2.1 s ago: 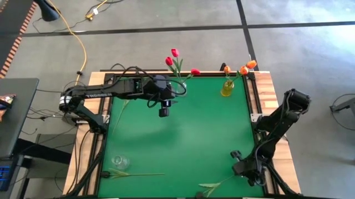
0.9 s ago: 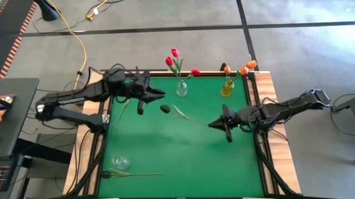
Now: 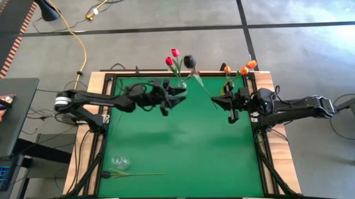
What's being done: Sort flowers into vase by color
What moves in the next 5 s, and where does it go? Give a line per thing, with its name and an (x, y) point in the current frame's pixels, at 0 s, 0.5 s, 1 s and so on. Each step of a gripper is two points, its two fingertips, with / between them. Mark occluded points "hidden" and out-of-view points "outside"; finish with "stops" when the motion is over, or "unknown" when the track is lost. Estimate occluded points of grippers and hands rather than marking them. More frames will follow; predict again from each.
black tulip: (200, 81) (194, 77) (195, 76) (194, 79) (182, 93) (155, 123) (133, 138) (118, 135) (117, 138) (117, 141) (118, 144)
robot's left gripper: (186, 90)/(186, 97) (200, 88)/(201, 97) (201, 88)/(202, 95) (201, 90)/(201, 90) (198, 102)/(198, 102) (157, 134)/(157, 134) (131, 149)/(131, 149) (118, 146)/(118, 146) (115, 149)/(115, 149) stops
robot's right gripper: (211, 99)/(211, 99) (204, 99)/(204, 99) (204, 98)/(204, 98) (204, 98)/(204, 97) (206, 101)/(205, 95) (205, 103)/(204, 95) (203, 100)/(202, 93) (203, 95)/(203, 89) (202, 94)/(203, 89) (202, 94)/(202, 90) (201, 96)/(202, 92)

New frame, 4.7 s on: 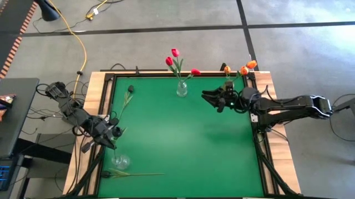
black tulip: (116, 142) (119, 146) stops
black tulip: (124, 106) (124, 106) (124, 106) (124, 106) (124, 106) (124, 106) (124, 106) (124, 106) (124, 106) (123, 97) (122, 82)
robot's left gripper: (115, 149)/(115, 149) (116, 148)/(112, 152) (111, 150)/(108, 153) (113, 101)/(113, 104) (122, 85)/(123, 89) (137, 85)/(139, 87) (123, 100)/(126, 101) (120, 109)/(123, 110) (121, 110)/(125, 112) (121, 110)/(124, 111) (125, 105)/(125, 105)
robot's right gripper: (201, 95)/(202, 92) (201, 96)/(202, 92) (201, 96)/(202, 92) (201, 99)/(201, 95) (200, 102)/(200, 97) (201, 108)/(200, 102) (200, 117)/(200, 111) stops

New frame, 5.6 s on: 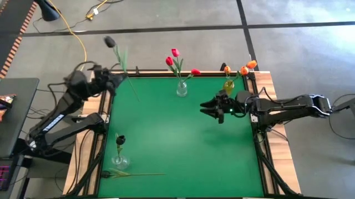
black tulip: (121, 65) (111, 75) (97, 95) (78, 111) (84, 126) (100, 139) (102, 143) (106, 147) (108, 149) (110, 152) (113, 151)
robot's left gripper: (128, 74)/(128, 74) (124, 87)/(124, 87) (110, 109)/(110, 109) (83, 119)/(83, 119) (93, 141)/(93, 141) (104, 149)/(104, 149) (108, 150)/(108, 150) (108, 151)/(108, 151) (111, 151)/(111, 151) (112, 155)/(112, 155) (114, 154)/(114, 154)
robot's right gripper: (200, 111)/(200, 106) (200, 109)/(200, 104) (200, 104)/(200, 100) (201, 99)/(202, 96) (202, 97)/(203, 95) (202, 96)/(203, 95) (203, 96)/(204, 94) (203, 94)/(204, 93) stops

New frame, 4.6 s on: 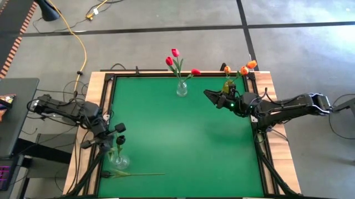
robot's left gripper: (112, 155)/(112, 155) (114, 154)/(114, 154) (116, 153)/(114, 154) (115, 154)/(113, 155) (115, 154)/(114, 154) (112, 154)/(109, 156) (110, 154)/(108, 156) (113, 117)/(113, 119) (120, 88)/(120, 90) (112, 99)/(112, 100) (109, 101)/(108, 102)
robot's right gripper: (203, 91)/(205, 90) (203, 91)/(205, 90) (203, 91)/(205, 90) (203, 92)/(205, 90) (203, 92)/(205, 90) (203, 93)/(204, 92) (201, 98)/(202, 95) (201, 111)/(200, 105) (188, 126)/(188, 117) (161, 165)/(162, 157) (156, 177)/(157, 169)

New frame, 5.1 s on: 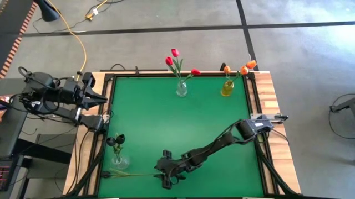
black tulip: (128, 174) (128, 174) (129, 177) (126, 177) (121, 171) (110, 131) (96, 80) (94, 78) (92, 76) (90, 75) (94, 68)
robot's left gripper: (109, 100)/(108, 101) (110, 94)/(110, 95) (110, 91)/(110, 92) (110, 91)/(110, 92) (110, 90)/(110, 91) (108, 81)/(109, 82) (113, 73)/(114, 80) (130, 88)/(129, 99) (126, 82)/(124, 94) (122, 74)/(120, 86) (117, 74)/(116, 80)
robot's right gripper: (156, 178)/(157, 170) (160, 179)/(160, 171) (162, 177)/(162, 176) (158, 164)/(158, 164) (163, 159)/(163, 159) (165, 132)/(165, 132) (152, 98)/(152, 98) (145, 101)/(145, 101) (145, 99)/(145, 99) stops

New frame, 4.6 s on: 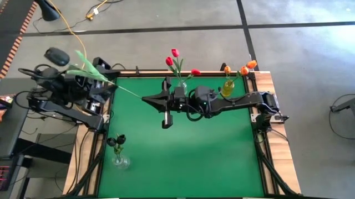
black tulip: (90, 75) (95, 67) (101, 70) (76, 94) (79, 117) (89, 136) (90, 139) (90, 134) (94, 136) (97, 141) (99, 143)
robot's left gripper: (120, 73)/(118, 85) (117, 75)/(116, 79) (119, 80)/(119, 80) (93, 105)/(93, 105) (89, 130)/(89, 130) (93, 153)/(93, 153) (94, 145)/(94, 145) (96, 144)/(96, 144) (101, 146)/(101, 146) (104, 149)/(104, 149) (105, 151)/(105, 151)
robot's right gripper: (144, 99)/(144, 98) (144, 98)/(144, 98) (143, 102)/(143, 97) (143, 111)/(143, 99) (142, 117)/(142, 106) (142, 121)/(142, 111) (142, 123)/(143, 113) (143, 127)/(143, 117) (143, 126)/(143, 116) stops

